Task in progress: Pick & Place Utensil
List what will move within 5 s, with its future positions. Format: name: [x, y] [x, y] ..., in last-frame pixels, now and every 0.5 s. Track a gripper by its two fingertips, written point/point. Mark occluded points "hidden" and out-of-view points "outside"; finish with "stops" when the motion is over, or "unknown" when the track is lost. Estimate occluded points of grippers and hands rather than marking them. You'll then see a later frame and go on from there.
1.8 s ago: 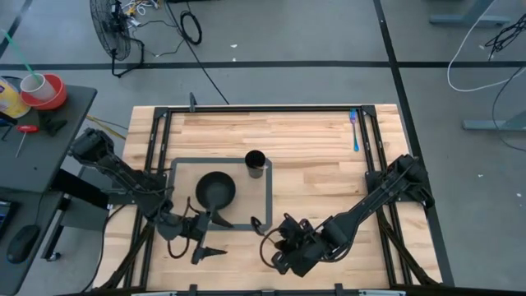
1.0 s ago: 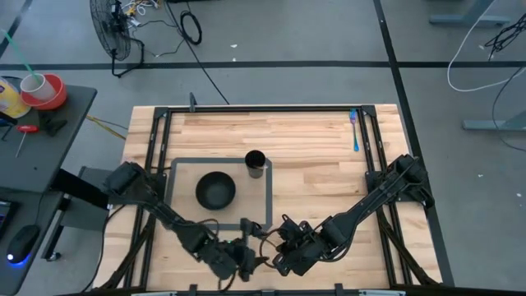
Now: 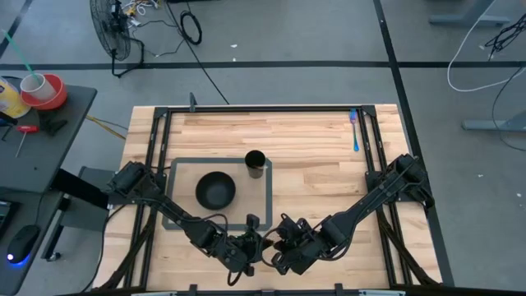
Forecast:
dark metal spoon: [270, 244] [264, 235] [228, 217] [207, 214] [195, 217] [202, 220] [210, 224] [210, 224] [214, 226] [216, 220] [217, 207]
robot's left gripper: [273, 239]/[273, 240] [266, 231]/[266, 231] [224, 213]/[224, 213] [208, 208]/[208, 208] [203, 223]/[203, 223] [214, 222]/[214, 222] [219, 222]/[219, 222] [219, 221]/[219, 223] [216, 215]/[212, 231] [207, 210]/[204, 229] [207, 209]/[205, 228]
robot's right gripper: [274, 246]/[274, 246] [270, 244]/[274, 237] [277, 254]/[281, 240] [237, 243]/[240, 229] [222, 232]/[226, 218] [218, 232]/[221, 217] [218, 228]/[219, 222] [218, 231]/[218, 231] [220, 236]/[220, 236] [221, 234]/[221, 233] [218, 221]/[218, 220]

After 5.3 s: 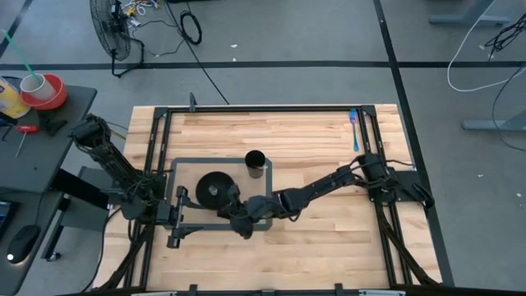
robot's right gripper: [218, 215]/[218, 215] [219, 211]/[219, 211] [220, 215]/[219, 210] [223, 220]/[221, 212] [230, 244]/[227, 232] [272, 204]/[275, 192] [316, 139]/[325, 134] [345, 132]/[354, 132] [344, 135]/[352, 135] [347, 136]/[354, 138] [351, 134]/[359, 136]

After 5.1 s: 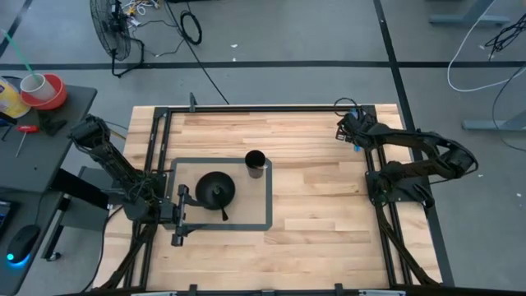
iridescent blue fork: [355, 130] [354, 132] [343, 143] [332, 165] [332, 165] [331, 164] [329, 164] [328, 165] [323, 178] [314, 209] [284, 242]
robot's left gripper: [209, 207]/[208, 225] [209, 207]/[208, 225] [209, 207]/[208, 225] [209, 207]/[208, 225] [209, 207]/[208, 225] [209, 207]/[208, 225] [209, 207]/[208, 225] [209, 208]/[208, 226] [209, 219]/[203, 237] [217, 248]/[210, 268] [235, 269]/[231, 287]
robot's right gripper: [353, 135]/[361, 137] [349, 141]/[355, 143] [337, 156]/[342, 156] [326, 169]/[331, 168] [327, 163]/[332, 162] [326, 163]/[331, 162] [326, 161]/[331, 160] [325, 165]/[328, 164] [323, 169]/[323, 169] [313, 198]/[313, 197] [286, 249]/[287, 249]

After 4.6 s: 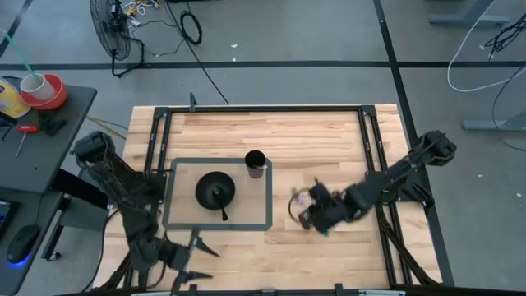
iridescent blue fork: [312, 215] [277, 249] [263, 252] [262, 251] [262, 251] [253, 247] [227, 234] [206, 224] [204, 227] [207, 229] [208, 228]
robot's left gripper: [219, 256]/[212, 276] [241, 269]/[238, 286] [259, 252]/[258, 269] [261, 242]/[261, 252] [261, 246]/[261, 246] [255, 245]/[255, 245] [221, 227]/[221, 227] [200, 216]/[200, 216] [201, 222]/[201, 222] [203, 226]/[203, 226] [203, 225]/[203, 227]
robot's right gripper: [307, 210]/[307, 210] [279, 253]/[279, 252] [266, 256]/[266, 255] [266, 255]/[266, 254] [265, 255]/[265, 254] [261, 248]/[263, 244] [266, 255]/[268, 244] [234, 251]/[236, 238] [219, 243]/[221, 230] [220, 238]/[221, 231] [221, 238]/[221, 237]

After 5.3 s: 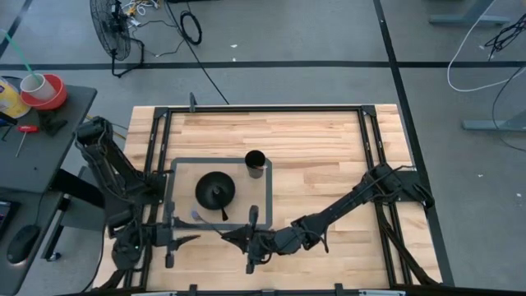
iridescent blue fork: [210, 226] [216, 211] [221, 204] stops
robot's left gripper: [201, 227]/[201, 235] [194, 234]/[193, 247] stops
robot's right gripper: [221, 236]/[221, 236] [221, 219]/[221, 218] [225, 211]/[225, 210] [227, 208]/[227, 207] [227, 210]/[226, 207] [229, 213]/[228, 207] [230, 218]/[228, 211] [231, 233]/[228, 222] [245, 256]/[242, 245] [261, 248]/[261, 248] [301, 210]/[301, 209]

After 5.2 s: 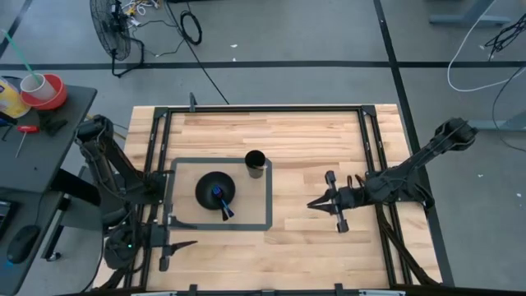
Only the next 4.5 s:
robot's left gripper: [197, 229]/[197, 242] [217, 222]/[215, 234] [220, 203]/[217, 215] [203, 196]/[199, 207] [205, 182]/[201, 193] [201, 174]/[199, 184] [203, 175]/[201, 185] stops
robot's right gripper: [308, 207]/[307, 206] [315, 196]/[315, 194] [325, 187]/[324, 185] [329, 173]/[329, 171] [328, 175]/[328, 173] [330, 172]/[330, 170] stops

